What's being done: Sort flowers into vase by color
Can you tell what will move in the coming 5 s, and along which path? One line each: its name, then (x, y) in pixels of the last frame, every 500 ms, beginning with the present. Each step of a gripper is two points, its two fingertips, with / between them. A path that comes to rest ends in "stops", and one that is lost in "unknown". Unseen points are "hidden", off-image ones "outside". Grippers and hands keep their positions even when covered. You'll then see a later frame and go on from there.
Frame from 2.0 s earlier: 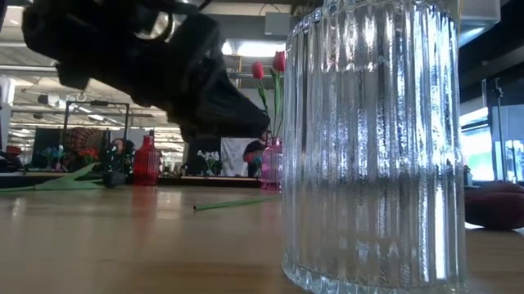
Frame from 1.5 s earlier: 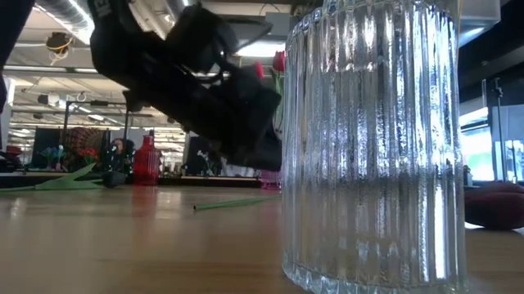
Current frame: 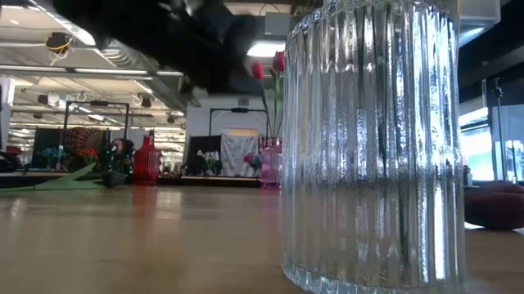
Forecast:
green-stemmed flower: (246, 78) (160, 7) (148, 3) (151, 7) hidden hidden hidden hidden hidden hidden hidden
robot's left gripper: (261, 90)/(261, 90) outside outside outside outside (145, 45)/(141, 31) (128, 51)/(119, 34) (122, 49)/(113, 33) (118, 48)/(108, 32) (140, 61)/(134, 48) (141, 96)/(139, 87)

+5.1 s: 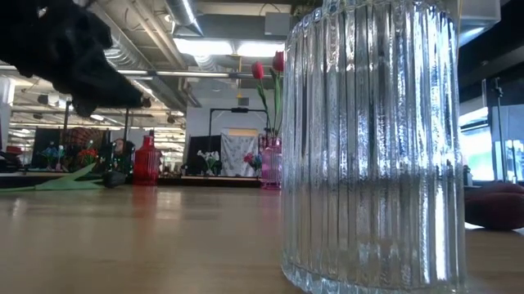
black tulip: (72, 181) (72, 181) (72, 181) (79, 176) (98, 163) (113, 152) hidden hidden hidden hidden hidden
robot's left gripper: (143, 105)/(142, 97) (118, 154)/(123, 151) (101, 159)/(110, 159) (89, 169)/(99, 171) (102, 184)/(108, 186) (163, 109)/(163, 109) outside outside outside outside outside

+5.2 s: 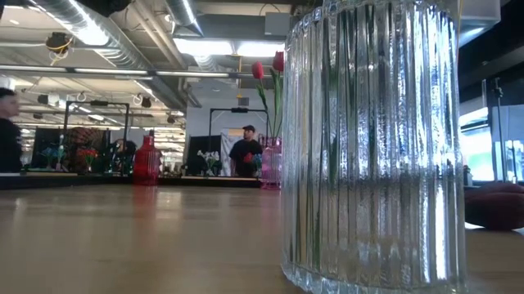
dark red tulip: hidden hidden hidden hidden hidden hidden hidden hidden (280, 31) (256, 34) (255, 33)
robot's left gripper: outside outside outside outside outside outside (163, 50)/(152, 26) (148, 73)/(133, 49) (148, 43)/(130, 16) outside outside
robot's right gripper: outside outside outside outside outside (413, 82)/(420, 81) (393, 195)/(403, 193) (378, 191)/(378, 191) (264, 26)/(264, 27) outside outside

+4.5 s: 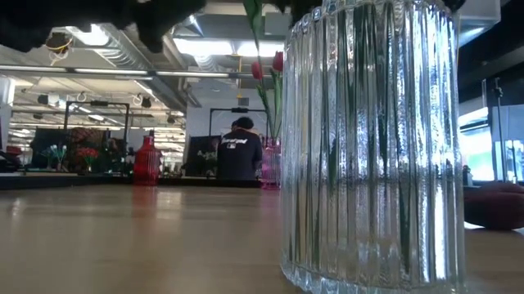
dark red tulip: (256, 34) (255, 33) (258, 34) (219, 35) (168, 36) (150, 50) (154, 71) (156, 80) (158, 87) (161, 93) (161, 93)
robot's left gripper: outside outside (258, 2)/outside (243, 6)/(243, 5) (160, 25)/(161, 25) (146, 39)/(147, 39) (155, 62)/(155, 62) (148, 89)/(155, 90) (133, 85)/(143, 85) (174, 44)/(174, 32) (180, 36)/(166, 22)
robot's right gripper: outside outside outside outside outside outside outside outside outside/(292, 13) (383, 105)/(378, 113) outside

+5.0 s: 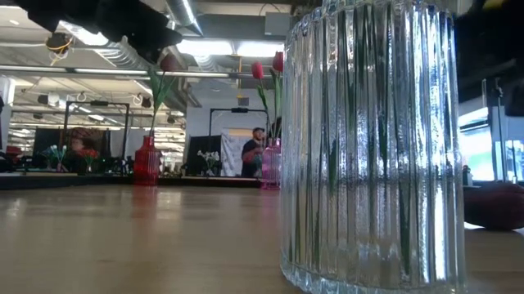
dark red tulip: (491, 193) (488, 199) hidden (236, 29) (225, 27) (214, 35) (218, 40) (216, 35) (182, 16) (159, 32) (135, 49)
robot's left gripper: (180, 36)/(166, 22) (156, 6)/outside (160, 44)/(144, 29) (173, 59)/(162, 42) (199, 47)/(191, 31) (208, 49)/(201, 33) (233, 34)/(231, 22) (232, 31)/(232, 30) (179, 34)/(179, 34) (132, 22)/(133, 22) (138, 46)/(138, 46)
robot's right gripper: outside outside (343, 151)/(343, 151) (229, 3)/(229, 4) outside outside outside (212, 1)/(217, 7) outside outside outside

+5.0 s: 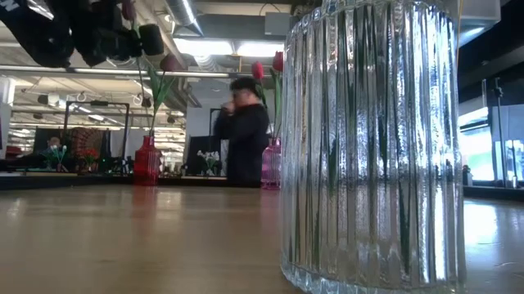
dark red tulip: (135, 49) (137, 61) (143, 78) (140, 91) (144, 96) stops
dark red tulip: (161, 93) (161, 93) (156, 95) (150, 96) stops
red glass vase: (147, 163) (147, 163) (142, 163) (131, 163) stops
robot's left gripper: (138, 46)/(138, 46) (138, 57)/(138, 57) (143, 68)/(143, 69) (136, 80)/(144, 84) (129, 85)/(141, 89) (136, 71)/(145, 67) (163, 51)/(163, 37) (163, 58)/(161, 44) (161, 55)/(157, 40) stops
robot's right gripper: outside outside outside outside outside (259, 38)/(276, 52) (355, 92)/(376, 94) (359, 141)/(382, 143) (359, 179)/(375, 182) (366, 184)/(373, 185) (382, 181)/(383, 181)

